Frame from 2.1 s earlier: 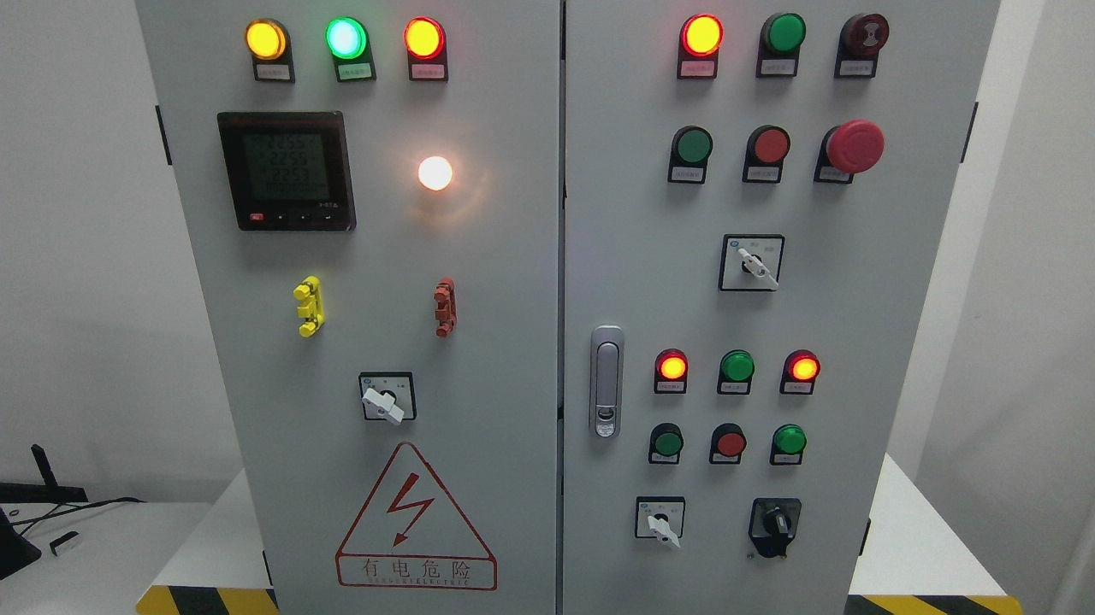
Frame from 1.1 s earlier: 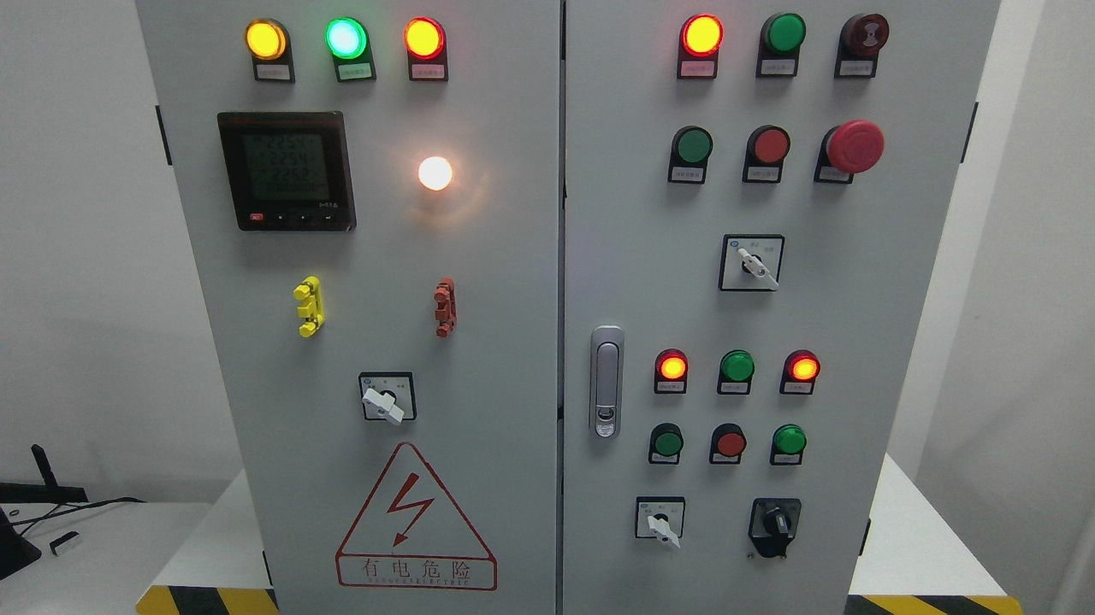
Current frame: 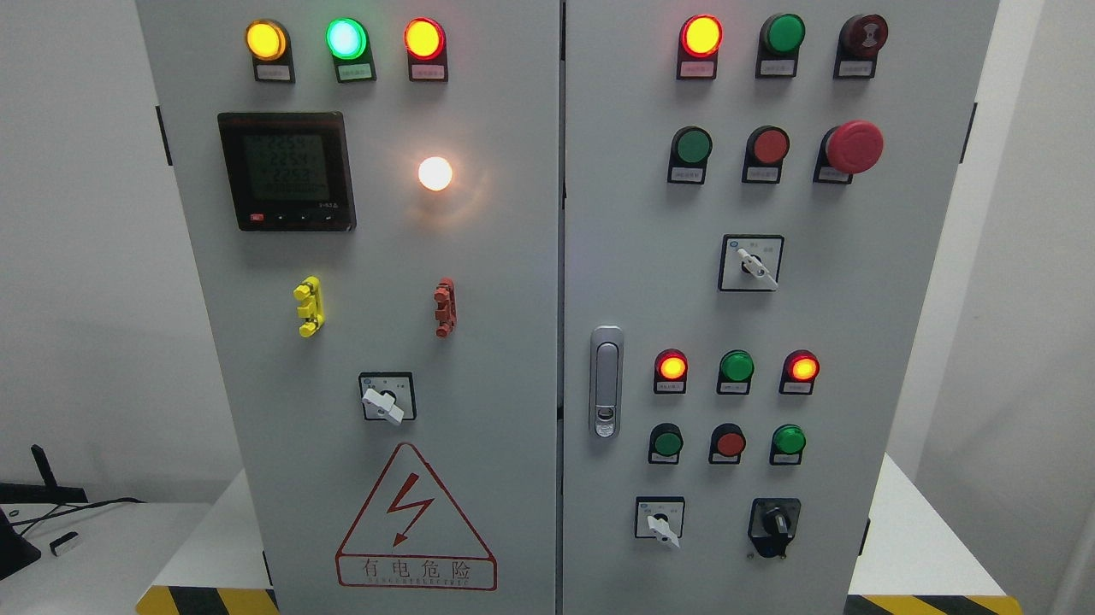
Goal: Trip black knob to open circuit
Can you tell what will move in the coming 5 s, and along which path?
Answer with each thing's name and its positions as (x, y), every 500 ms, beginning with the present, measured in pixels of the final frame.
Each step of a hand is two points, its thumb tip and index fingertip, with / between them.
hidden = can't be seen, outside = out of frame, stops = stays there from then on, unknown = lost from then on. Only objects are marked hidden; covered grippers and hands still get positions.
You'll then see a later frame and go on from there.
right five-fingered robot hand: outside outside outside outside (933, 584)/(939, 581) (909, 577)/(915, 574) (869, 566)/(873, 561) (828, 564)/(834, 558) (794, 575)/(806, 566) (796, 571)/(808, 558) (799, 566)/(810, 550)

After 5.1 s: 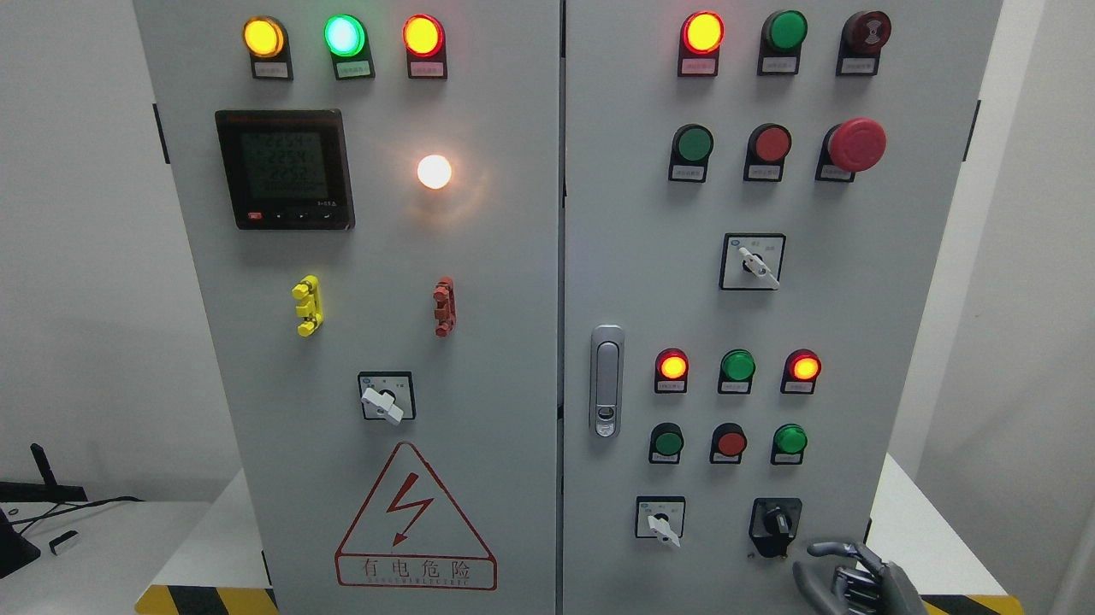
right five-fingered robot hand: (799, 565)/(811, 548) (795, 557)/(805, 545) (788, 554)/(798, 542) (779, 559)/(791, 540) (773, 567)/(789, 548) (771, 563)/(786, 545) (766, 561)/(782, 541) (752, 562)/(770, 541) (739, 561)/(756, 546) stops

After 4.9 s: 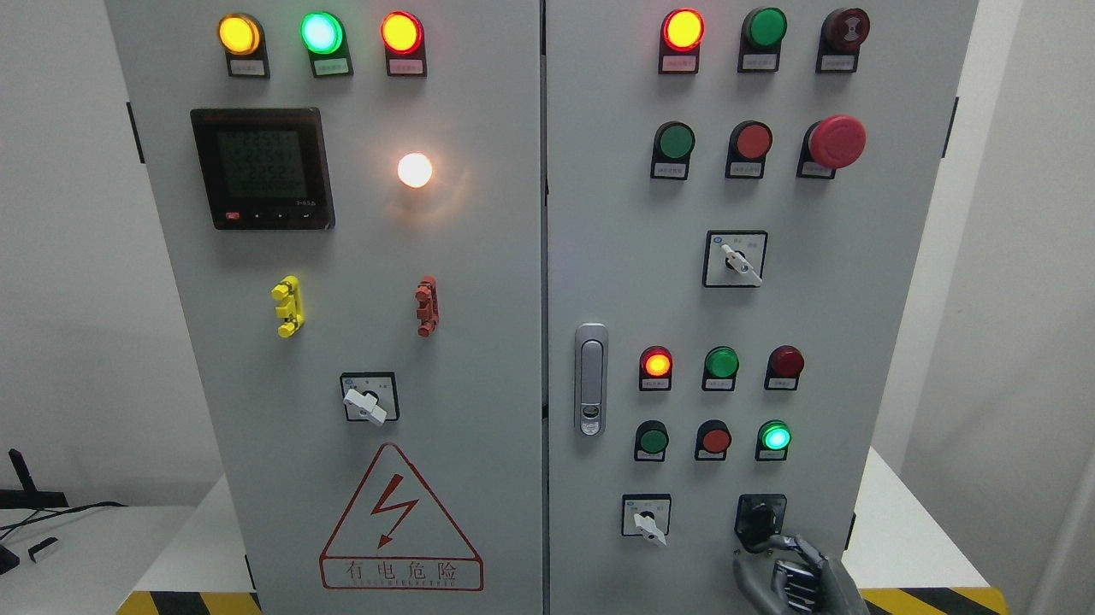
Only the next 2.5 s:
right five-fingered robot hand: (737, 557)/(758, 542) (751, 565)/(768, 545) (760, 571)/(774, 552) (775, 574)/(787, 554) (800, 598)/(811, 582) outside

